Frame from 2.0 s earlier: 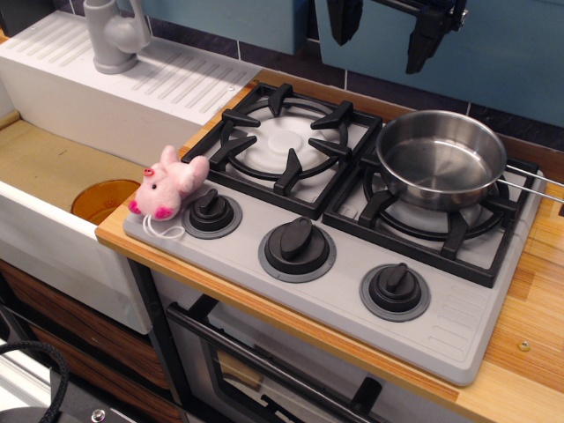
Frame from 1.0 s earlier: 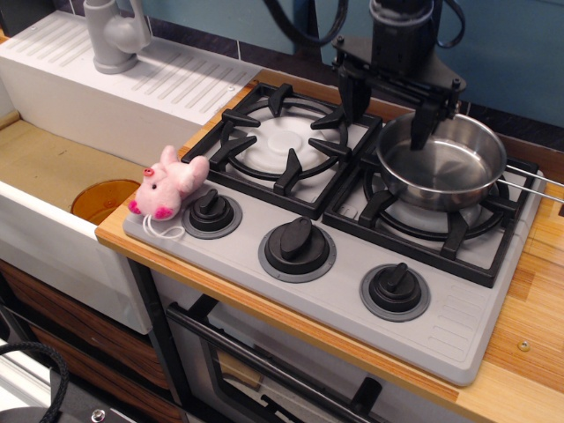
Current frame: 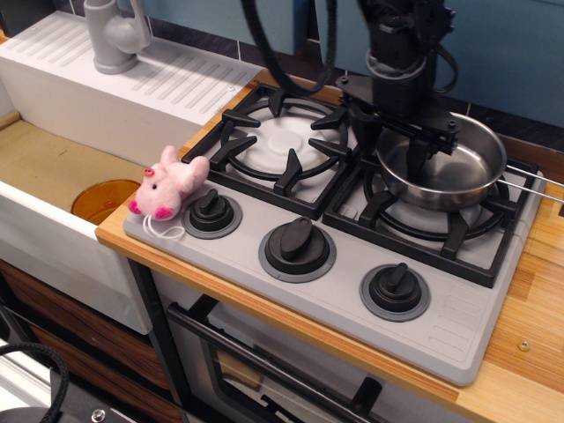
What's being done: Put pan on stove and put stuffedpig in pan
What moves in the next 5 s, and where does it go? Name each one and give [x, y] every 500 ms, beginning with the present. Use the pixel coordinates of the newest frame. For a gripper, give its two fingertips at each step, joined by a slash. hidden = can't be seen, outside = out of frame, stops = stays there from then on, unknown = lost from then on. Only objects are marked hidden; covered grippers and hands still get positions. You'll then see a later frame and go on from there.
steel pan with wire handle: [443, 161] [439, 169] [426, 132] [408, 79] [337, 41] [315, 44] [292, 61] [273, 100] [269, 108] stops
black robot gripper: [367, 155]/[413, 180] [367, 156]/[388, 167] [355, 108]/[372, 117] [336, 49]/[354, 57] [271, 11]/[285, 18] [253, 18]/[267, 27] [236, 41]/[248, 49] [222, 62]/[241, 74] [223, 49]/[266, 76] [221, 21]/[266, 48] [220, 13]/[266, 42]

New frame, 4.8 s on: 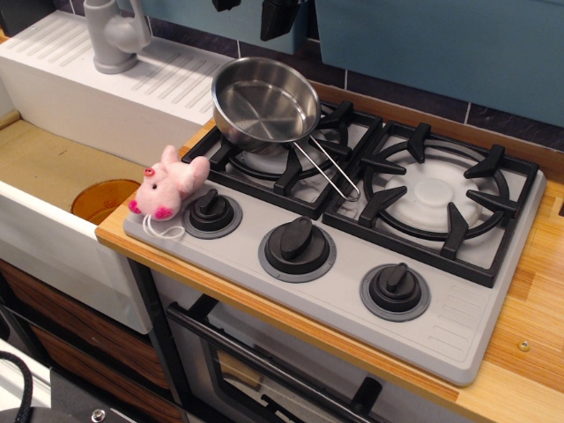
pink stuffed pig: [168, 184] [168, 184] [168, 184] [168, 184] [167, 184] [163, 185] [158, 186] [165, 185] [149, 117] [172, 48] [214, 61]
black robot gripper: [221, 11]/[266, 41] [217, 16]/[266, 44] [196, 39]/[248, 68] [158, 93]/[210, 127] [151, 139]/[200, 172] [150, 157]/[193, 186] [149, 175]/[185, 200] [156, 178]/[182, 197] [140, 108]/[165, 126] [165, 40]/[188, 58] [196, 28]/[226, 48]

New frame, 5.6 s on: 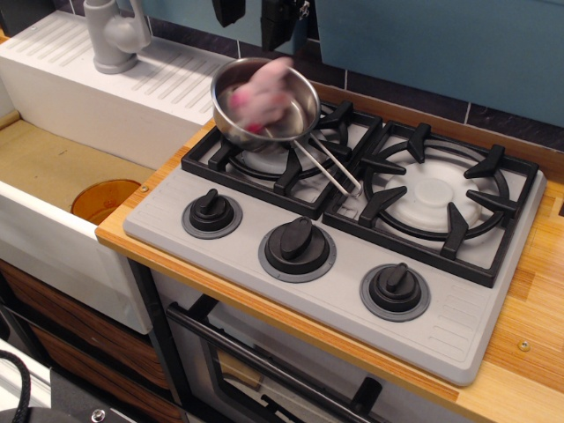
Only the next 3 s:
pink stuffed pig: [262, 97] [273, 101] [284, 106] [288, 108] stops

